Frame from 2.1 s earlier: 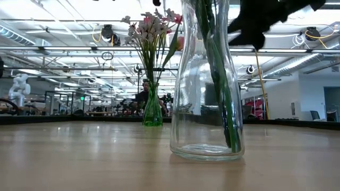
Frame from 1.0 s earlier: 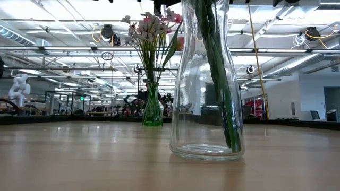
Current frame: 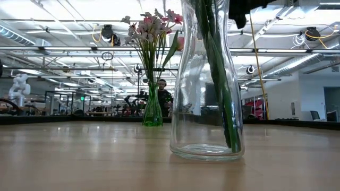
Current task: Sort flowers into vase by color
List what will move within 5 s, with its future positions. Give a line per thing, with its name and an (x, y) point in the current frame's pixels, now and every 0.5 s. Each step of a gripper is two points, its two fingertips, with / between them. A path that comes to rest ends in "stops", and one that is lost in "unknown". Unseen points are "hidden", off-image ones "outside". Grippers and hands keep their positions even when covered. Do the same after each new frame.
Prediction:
green glass vase with flowers: (152, 69) (152, 69) (152, 69) (152, 69) (151, 69) (148, 68) (146, 68) (143, 68) (135, 68) (129, 68) (128, 68)
pink tulip: hidden hidden hidden (182, 15) (177, 24) (173, 32) (171, 34) (162, 38) (148, 43) (143, 41) (142, 44)
robot's left gripper: outside outside (109, 44)/(108, 42) (105, 58)/(104, 57) (104, 63)/(104, 62) stops
robot's right gripper: (207, 15)/(207, 15) (211, 26)/(211, 26) (198, 25)/(198, 25) (182, 14)/(182, 14) (174, 22)/(174, 22) (172, 35)/(172, 35) (171, 25)/(171, 25) (165, 23)/(165, 23) (145, 38)/(145, 38) (144, 31)/(144, 31) (137, 31)/(137, 31)

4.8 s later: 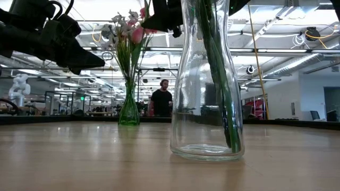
pink tulip: (143, 41) (140, 48) (136, 55) (135, 59) stops
robot's left gripper: (104, 63)/(104, 62) (105, 63)/(104, 61) (105, 63)/(104, 61) (105, 63)/(104, 61) (105, 63)/(104, 61) (103, 61)/(102, 60) (90, 37)/(88, 35) (88, 47)/(86, 45) (87, 56)/(85, 55) stops
robot's right gripper: (143, 27)/(143, 27) (132, 47)/(132, 47) (131, 54)/(132, 54) (132, 55)/(135, 57) (165, 54)/(169, 58) (200, 73)/(203, 77) (219, 59)/(223, 66) (220, 57)/(223, 64) (228, 59)/(228, 65) (249, 58)/(245, 68) (263, 51)/(257, 62)

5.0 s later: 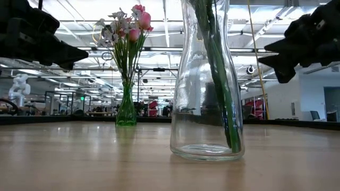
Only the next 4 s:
robot's right gripper: (263, 51)/(257, 62) (272, 46)/(265, 56) stops

